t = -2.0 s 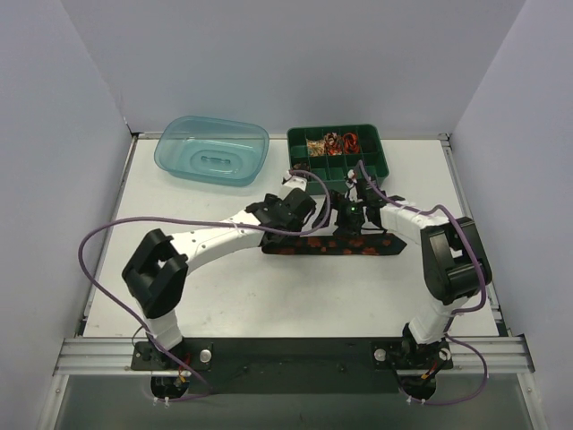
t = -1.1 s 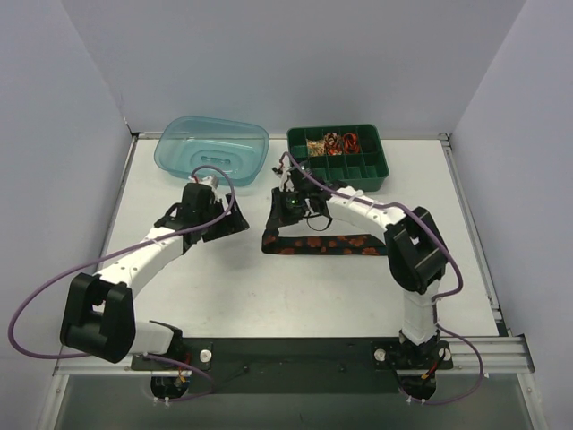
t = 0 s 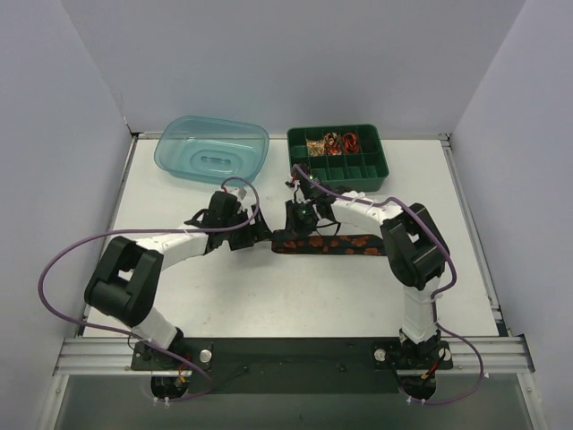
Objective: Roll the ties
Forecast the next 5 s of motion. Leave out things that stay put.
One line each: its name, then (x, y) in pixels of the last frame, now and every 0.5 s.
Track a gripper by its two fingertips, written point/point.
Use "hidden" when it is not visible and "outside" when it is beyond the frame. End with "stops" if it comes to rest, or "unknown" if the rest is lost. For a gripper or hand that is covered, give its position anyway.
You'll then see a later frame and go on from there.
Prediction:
dark tie with orange flowers: (335, 244) (339, 244) (342, 244) (343, 244) (343, 244) (345, 244) (343, 244) (327, 247) (311, 250) (295, 254) (287, 255)
left gripper: (252, 246)/(272, 236) (265, 243)/(281, 233) (273, 242)/(286, 232) (275, 242)/(287, 232) (275, 242)/(288, 232) (279, 242)/(289, 232) (278, 241)/(288, 232) (264, 239)/(273, 231) (264, 243)/(272, 236) (268, 249)/(274, 243) (270, 253)/(275, 247)
right gripper: (286, 236)/(292, 236) (291, 236)/(297, 235) (293, 233)/(300, 232) (295, 228)/(302, 227) (297, 234)/(304, 234) (298, 237)/(304, 236) (299, 237)/(306, 236) (302, 234)/(317, 235) (308, 232)/(326, 235) (314, 231)/(336, 235) (317, 230)/(340, 236)

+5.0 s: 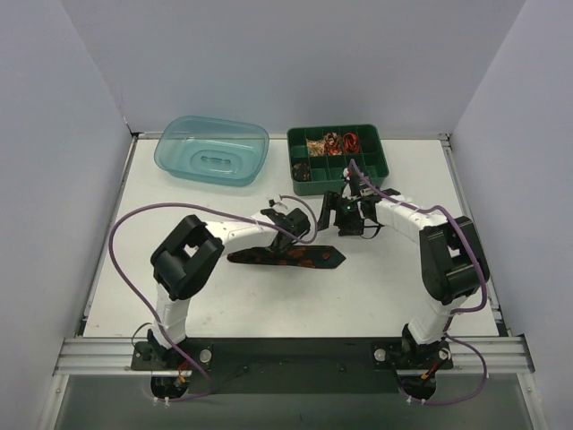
dark tie with orange flowers: (287, 255) (287, 255) (302, 254) (312, 254) (312, 254) stops
left gripper: (269, 254)/(275, 247) (260, 257)/(266, 249) (250, 256)/(258, 247) (257, 255)/(267, 246) (258, 257)/(274, 249) (260, 259)/(283, 253) (255, 249)/(281, 243) (241, 244)/(269, 236) (229, 253)/(258, 241) (238, 256)/(262, 242) (255, 255)/(275, 243)
right gripper: (317, 230)/(340, 236) (316, 230)/(340, 236) (316, 231)/(340, 236) (316, 231)/(340, 236) (316, 231)/(340, 237) (315, 232)/(339, 237) (303, 234)/(326, 236) (287, 239)/(305, 238) (270, 243)/(279, 241) (271, 244)/(278, 243) (280, 245)/(287, 243)

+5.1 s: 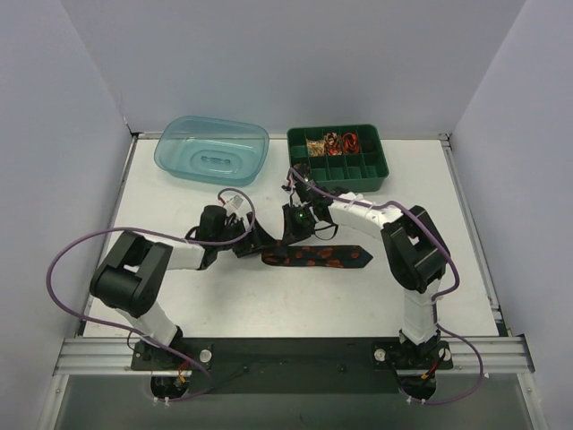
dark tie with orange flowers: (316, 256) (320, 257) (322, 258) (314, 258) (298, 257) (285, 257) (286, 261) (292, 267) (295, 272) (301, 276) (304, 280)
left gripper: (258, 255)/(278, 244) (265, 255)/(282, 245) (269, 254)/(283, 245) (263, 252)/(277, 245) (253, 251)/(264, 246) (243, 251)/(253, 247) (253, 256)/(263, 252) (279, 264)/(287, 258) (287, 268)/(295, 262) (275, 270)/(286, 265) (268, 275)/(285, 270)
right gripper: (282, 245)/(288, 243) (284, 245)/(290, 244) (288, 244)/(294, 243) (295, 241)/(304, 240) (304, 237)/(318, 238) (310, 235)/(329, 237) (309, 241)/(329, 244) (316, 237)/(337, 242) stops

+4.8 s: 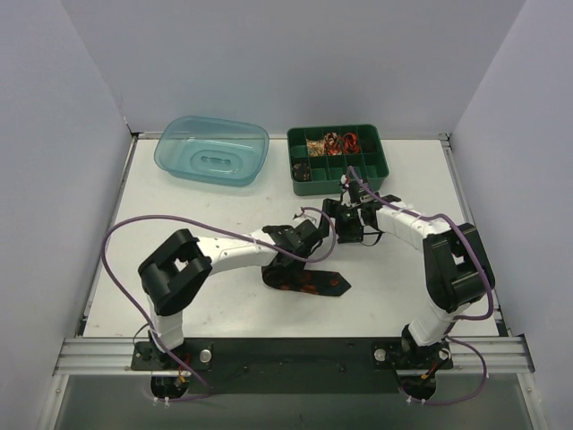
dark tie with orange flowers: (304, 280) (304, 280) (304, 280) (304, 280) (304, 280) (304, 282) (304, 282) (306, 281) (294, 267) (273, 254) (268, 257)
left gripper: (269, 275)/(283, 270) (266, 274)/(289, 270) (259, 269)/(284, 264) (227, 264)/(255, 252) (239, 275)/(264, 261) (255, 284)/(278, 272) (263, 283)/(281, 271) (266, 278)/(280, 267) (259, 263)/(270, 252) (246, 250)/(256, 243) (246, 253)/(257, 247)
right gripper: (318, 237)/(339, 243) (311, 241)/(335, 243) (293, 248)/(314, 247) (282, 259)/(291, 257) (284, 271)/(290, 269) (285, 276)/(292, 274) (286, 276)/(292, 274) (288, 275)/(294, 272) (297, 262)/(308, 260) (304, 245)/(325, 245) (311, 241)/(337, 243)

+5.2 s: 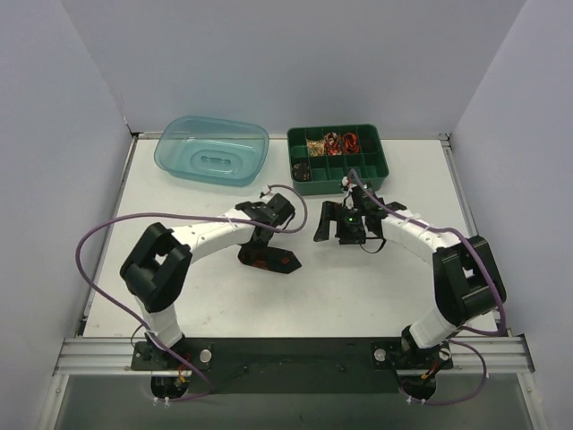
dark tie with orange flowers: (269, 258) (275, 264) (281, 268) (289, 272) (298, 276) (301, 279) (303, 281) stops
left gripper: (248, 254)/(259, 249) (283, 263)/(292, 258) (283, 265)/(293, 260) (285, 268)/(295, 263) (290, 272)/(301, 267) (295, 276)/(306, 270) (296, 278)/(307, 272) (295, 283)/(309, 276) (293, 287)/(314, 281) (290, 286)/(319, 281) (282, 273)/(314, 268)
right gripper: (314, 240)/(340, 244) (321, 239)/(345, 246) (321, 239)/(345, 246) (321, 239)/(345, 247) (321, 240)/(346, 247) (322, 241)/(346, 248) (322, 243)/(346, 250) (322, 244)/(346, 251) stops

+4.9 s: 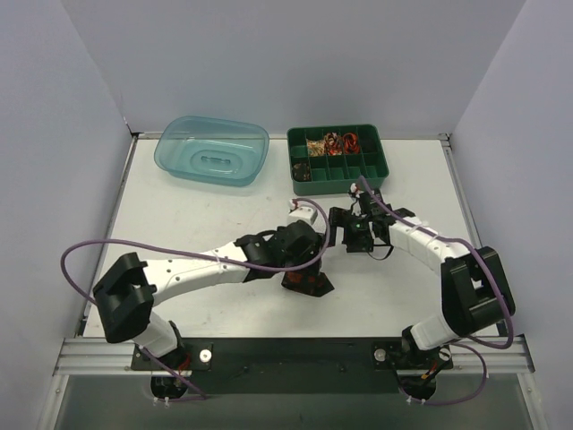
dark tie with orange flowers: (306, 279) (306, 279) (306, 279) (307, 279) (307, 279) (309, 279) (310, 277) (310, 275) (312, 267) (309, 250) (309, 245)
left gripper: (285, 272)/(317, 268) (261, 274)/(288, 268) (275, 280)/(300, 268) (286, 285)/(309, 269) (291, 285)/(309, 268) (294, 282)/(309, 267) (295, 282)/(310, 267) (295, 279)/(309, 265) (294, 270)/(307, 256) (292, 256)/(306, 242) (293, 251)/(306, 237)
right gripper: (323, 246)/(348, 252) (317, 264)/(343, 268) (317, 273)/(340, 278) (315, 281)/(333, 285) (314, 282)/(327, 286) (314, 282)/(323, 287) (314, 282)/(321, 286) (314, 278)/(323, 282) (312, 258)/(331, 263) (315, 239)/(332, 248) (310, 221)/(335, 232)

